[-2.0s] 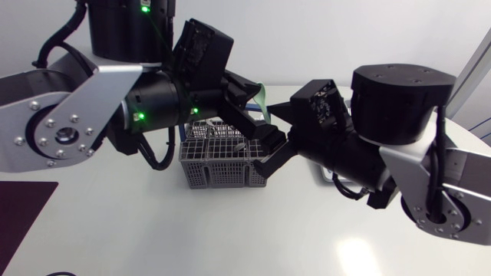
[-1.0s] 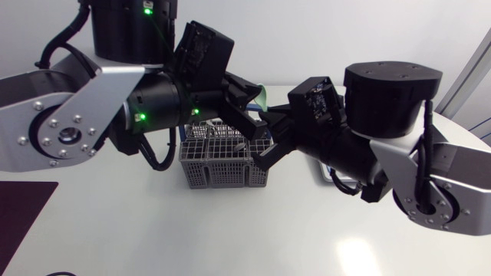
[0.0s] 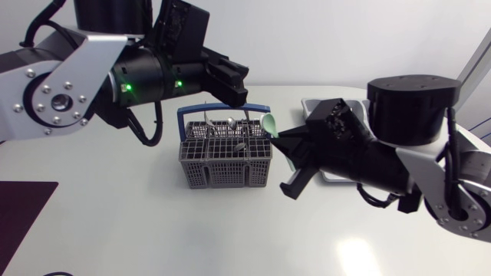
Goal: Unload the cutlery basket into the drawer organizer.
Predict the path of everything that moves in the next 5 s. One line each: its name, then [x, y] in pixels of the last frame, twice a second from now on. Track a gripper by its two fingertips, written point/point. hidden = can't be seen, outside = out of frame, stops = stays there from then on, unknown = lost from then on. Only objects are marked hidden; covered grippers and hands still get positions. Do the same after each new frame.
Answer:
light green plastic spoon: [280, 143] [343, 162] [371, 166] [375, 170] [376, 174] [378, 174] [378, 174] [378, 174] [378, 174] [378, 174] hidden
robot's left gripper: [229, 67]/[254, 82] [229, 98]/[250, 120] [231, 111]/[249, 135] [234, 122]/[251, 150] [234, 123]/[250, 152] [232, 133]/[248, 162] [232, 138]/[245, 158] [235, 145]/[240, 153] [232, 144]/[235, 149] [233, 134]/[237, 140] [234, 131]/[245, 141]
robot's right gripper: [271, 140]/[273, 139] [336, 163]/[337, 161] [364, 166]/[364, 165] [379, 168]/[379, 166] [377, 175]/[376, 160] [367, 170]/[374, 149] [351, 186]/[361, 160] [349, 189]/[360, 162] [347, 192]/[358, 165] [344, 198]/[354, 170] [339, 205]/[349, 177]

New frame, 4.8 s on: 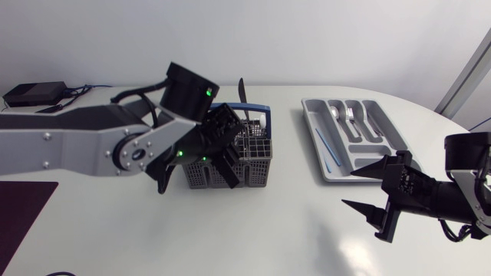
small metal teaspoon: hidden hidden hidden hidden hidden hidden [282, 186] [289, 194] [293, 201] [294, 207] [343, 180]
robot's left gripper: [231, 146]/[240, 160] [232, 142]/[245, 151] [233, 148]/[243, 155] [236, 150]/[239, 152] [240, 137]/[242, 138] [249, 130]/[252, 132] [271, 172]/[273, 175] [290, 206]/[290, 209] [293, 210]/[294, 213] [284, 182]/[290, 205] [240, 143]/[257, 171]
robot's right gripper: [341, 203]/[350, 175] [340, 206]/[349, 177] [339, 210]/[348, 182] [338, 213]/[348, 184] [335, 213]/[344, 183] [333, 211]/[343, 181] [321, 213]/[326, 176] [293, 220]/[293, 192] [285, 214]/[285, 209] [288, 215]/[288, 215] [343, 185]/[343, 185]

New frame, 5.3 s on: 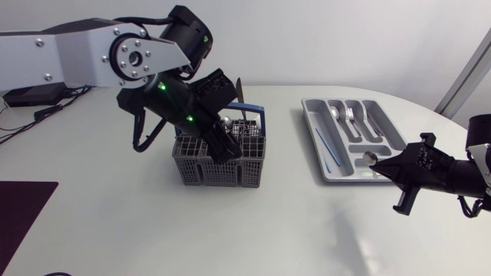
small metal teaspoon: [372, 163] [385, 164] [375, 172] [376, 172] hidden [376, 172] stops
metal table knife: [243, 113] [243, 113] [243, 113] [243, 113] [243, 113] [243, 113] [243, 113] [243, 113] [243, 115] [243, 124] [245, 136]
grey cutlery basket with blue handle: [219, 150] [219, 150] [219, 150] [219, 150] [219, 150] [219, 150] [219, 150] [219, 150] [218, 152] [213, 161] [213, 166]
robot's left gripper: [223, 139]/[242, 166] [210, 140]/[229, 166] [203, 137]/[222, 163] [192, 139]/[212, 163] [181, 139]/[202, 161] [180, 140]/[202, 160] [174, 138]/[196, 159] [158, 162]/[176, 188] [158, 162]/[176, 186] [152, 159]/[171, 182] [150, 170]/[168, 190]
robot's right gripper: [369, 168]/[369, 168] [384, 165]/[384, 165] [376, 169]/[378, 165] [360, 167]/[370, 148] [286, 152]/[294, 138] [253, 145]/[254, 144] [274, 120]/[275, 120] [280, 119]/[280, 119] [253, 122]/[253, 122] [249, 146]/[250, 146] [260, 149]/[260, 149]

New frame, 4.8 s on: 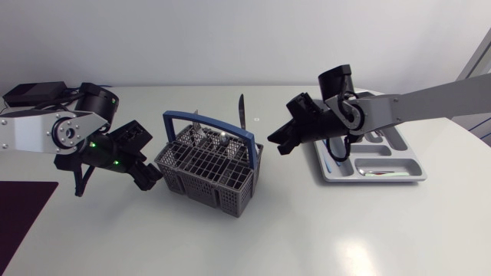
metal table knife: [243, 130] [247, 146] [251, 161] [254, 170] [254, 169] [255, 165] [256, 163] [267, 138] [301, 109] [360, 94] [395, 100]
white-looking spoon with wide handle: hidden hidden hidden [232, 191] [232, 191] [233, 190] [234, 190] [237, 189] [248, 190] stops
grey cutlery basket with blue handle: [209, 166] [218, 166] [227, 166] [232, 166] [233, 166] [233, 166] [234, 166] [234, 165] [240, 165] stops
robot's left gripper: [146, 164]/[165, 185] [161, 158]/[178, 178] [198, 124]/[214, 142] [175, 119]/[194, 139] [168, 134]/[188, 160] [168, 137]/[187, 163] [169, 138]/[188, 164] [170, 139]/[189, 165] [174, 140]/[193, 166] stops
robot's right gripper: [268, 140]/[268, 140] [256, 160]/[256, 160] [253, 193]/[253, 193] [269, 189]/[274, 180] [252, 179]/[263, 165] [248, 172]/[253, 167] [251, 165]/[251, 165] [258, 141]/[258, 141] [295, 106]/[295, 106] [356, 89]/[356, 89] [394, 97]/[394, 97]

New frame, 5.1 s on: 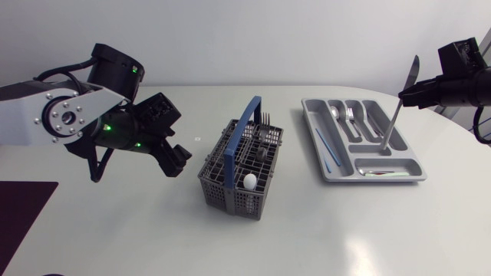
metal table knife: [400, 103] [403, 107] [405, 111] [400, 113] [396, 115] [391, 121] [385, 134] [385, 135] [385, 135] hidden [385, 135]
robot's left gripper: [174, 138]/[193, 166] [173, 140]/[192, 168] [172, 140]/[191, 168] [171, 143]/[190, 171] [171, 144]/[190, 172] [171, 146]/[190, 173] [169, 142]/[189, 170] [176, 139]/[195, 171] [181, 156]/[197, 192] [183, 171]/[196, 209] [186, 179]/[198, 219]
robot's right gripper: [398, 97]/[398, 97] [405, 101]/[405, 101] [405, 106]/[405, 106] [398, 108]/[398, 108] [394, 112]/[394, 112] [390, 115]/[391, 115] [380, 125]/[397, 123] [361, 107]/[379, 99] [293, 152]/[303, 133] [271, 166]/[279, 146] [254, 185]/[261, 166]

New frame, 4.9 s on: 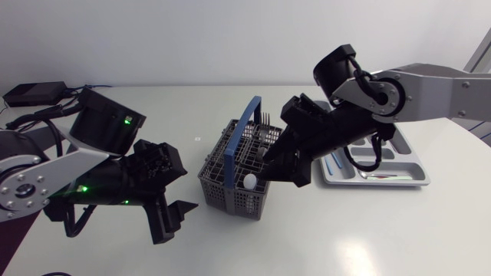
white-looking spoon with wide handle: [250, 191] [250, 191] [250, 187] [288, 160] [325, 133] [354, 147] [381, 171] [386, 176] stops
grey cutlery basket with blue handle: [241, 165] [241, 165] [241, 165] [239, 163] [238, 161] [238, 160] [238, 160] [238, 160] [238, 160] [236, 161] [230, 158]
robot's left gripper: [186, 179]/[197, 219] [187, 179]/[198, 220] [187, 179]/[198, 220] [189, 180]/[199, 221] [191, 182]/[201, 223] [192, 183]/[202, 225] [192, 183]/[202, 225] [194, 185]/[204, 227] [200, 192]/[209, 231] [199, 193]/[208, 227] [177, 174]/[192, 201]
robot's right gripper: [257, 181]/[263, 162] [248, 190]/[253, 173] [245, 182]/[246, 180] [246, 160]/[246, 160] [308, 125]/[308, 125] [376, 143]/[377, 143] [381, 160]/[381, 160] [367, 163]/[384, 156] [302, 120]/[319, 113] [273, 126]/[287, 123] [277, 150]/[292, 144]

